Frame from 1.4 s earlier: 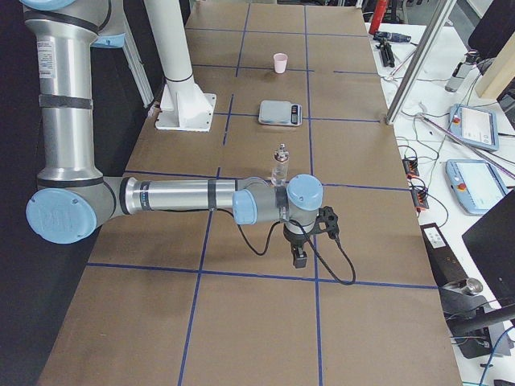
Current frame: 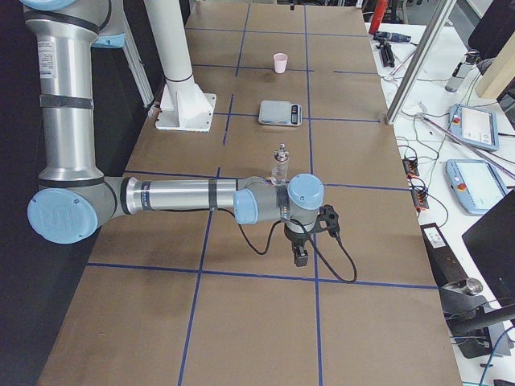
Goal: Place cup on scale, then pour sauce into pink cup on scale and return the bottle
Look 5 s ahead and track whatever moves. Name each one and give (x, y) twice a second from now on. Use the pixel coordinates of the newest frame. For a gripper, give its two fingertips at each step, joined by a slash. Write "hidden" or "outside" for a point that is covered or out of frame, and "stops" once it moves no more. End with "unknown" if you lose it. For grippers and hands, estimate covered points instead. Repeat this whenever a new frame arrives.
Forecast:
pink cup: (280, 63) (280, 63) (280, 63) (280, 63) (283, 64) (286, 65) (287, 72) (284, 90) (282, 94) (279, 99) (277, 103)
robot's left gripper: (299, 2)/(292, 8) (287, 29)/(282, 35) (282, 45)/(277, 51) (280, 52)/(276, 58) (280, 55)/(277, 60) (281, 60)/(281, 61) (289, 66)/(289, 66) (284, 87)/(284, 87) (281, 95)/(281, 95) (276, 97)/(276, 97) (275, 97)/(275, 98)
robot's right gripper: (291, 235)/(297, 261) (290, 235)/(296, 261) (288, 233)/(293, 259) (287, 233)/(293, 259) (287, 234)/(292, 260) (287, 234)/(292, 260) (287, 227)/(293, 253) (286, 216)/(293, 240) (285, 211)/(292, 235) stops

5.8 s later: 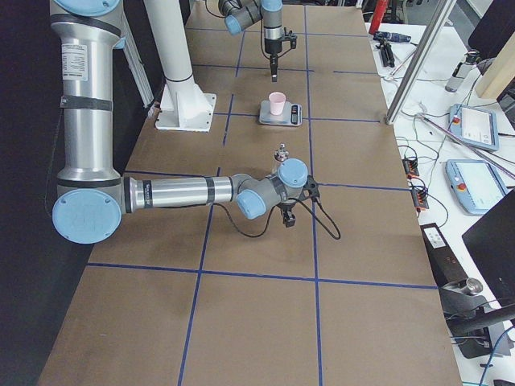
robot's left gripper: (275, 76)/(275, 80) (284, 68)/(285, 72) (289, 66)/(289, 70) (291, 64)/(292, 68) (295, 52)/(295, 57) stops
robot's right gripper: (275, 197)/(283, 219) (263, 182)/(268, 202) (255, 168)/(256, 187) (260, 167)/(260, 185) (269, 165)/(268, 183) (269, 161)/(269, 179) (268, 162)/(268, 180) (270, 165)/(270, 181) (272, 166)/(272, 182) (277, 164)/(277, 181) (281, 161)/(281, 178)

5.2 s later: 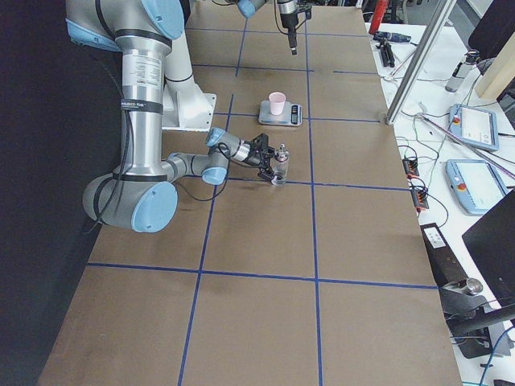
clear glass sauce bottle: (280, 166) (281, 166) (282, 166) (284, 159) (287, 152) (287, 142) (285, 130) (283, 118) (280, 109) stops
robot's right gripper: (282, 162)/(282, 179) (284, 163)/(283, 180) (286, 163)/(285, 179) (291, 166)/(291, 177) (294, 156)/(294, 167) (294, 141)/(295, 152) (294, 130)/(296, 140) (286, 118)/(289, 127) (285, 115)/(288, 120) (285, 121)/(288, 123) (287, 119)/(290, 118)

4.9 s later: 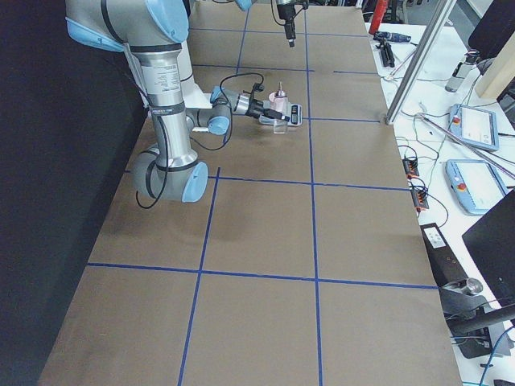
clear glass sauce bottle: (280, 111) (284, 109) (285, 110) (285, 111) (286, 112) (286, 112) (287, 112) (288, 111) (288, 109) (288, 106) (287, 103)
robot's right gripper: (286, 120)/(290, 119) (290, 119)/(293, 115) (291, 121)/(294, 113) (292, 121)/(295, 110) (292, 120)/(295, 108) (292, 120)/(296, 107) (293, 119)/(296, 105) (293, 118)/(296, 104) (293, 116)/(296, 102) (293, 111)/(296, 97) (293, 110)/(296, 96)

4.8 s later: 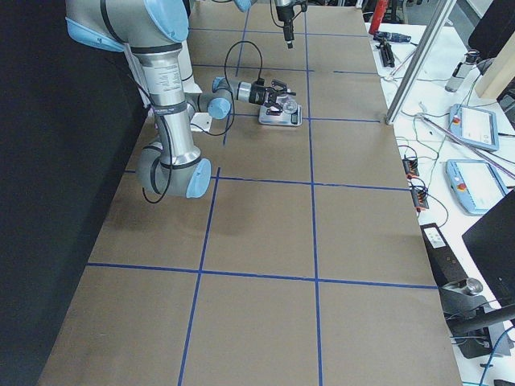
clear glass sauce bottle: (287, 104) (287, 103) (286, 103) (284, 105) (283, 104) (281, 105) (281, 115) (282, 129) (282, 144) (283, 153) (284, 157)
robot's right gripper: (293, 110)/(296, 96) (292, 109)/(296, 95) (292, 111)/(295, 97) (291, 113)/(295, 101) (289, 115)/(293, 108) (287, 115)/(290, 115) (285, 120)/(287, 128) (287, 132)/(287, 142) (288, 146)/(286, 158) (290, 156)/(288, 167) (292, 160)/(290, 171)

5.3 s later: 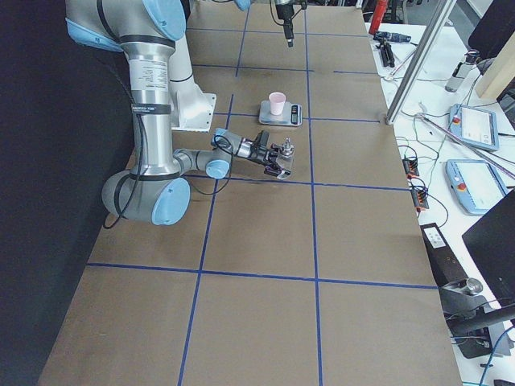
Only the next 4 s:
robot's left gripper: (291, 41)/(290, 48) (291, 41)/(290, 48) (291, 41)/(290, 48) (291, 41)/(290, 48) (291, 41)/(290, 48) (292, 40)/(291, 48) (297, 36)/(294, 44) (304, 25)/(299, 34) (314, 7)/(308, 15)
robot's right gripper: (292, 163)/(290, 174) (292, 166)/(290, 177) (291, 163)/(288, 179) (287, 160)/(284, 176) (278, 158)/(276, 174) (266, 167)/(265, 184) (260, 182)/(261, 200) (272, 196)/(275, 215) (297, 207)/(303, 229)

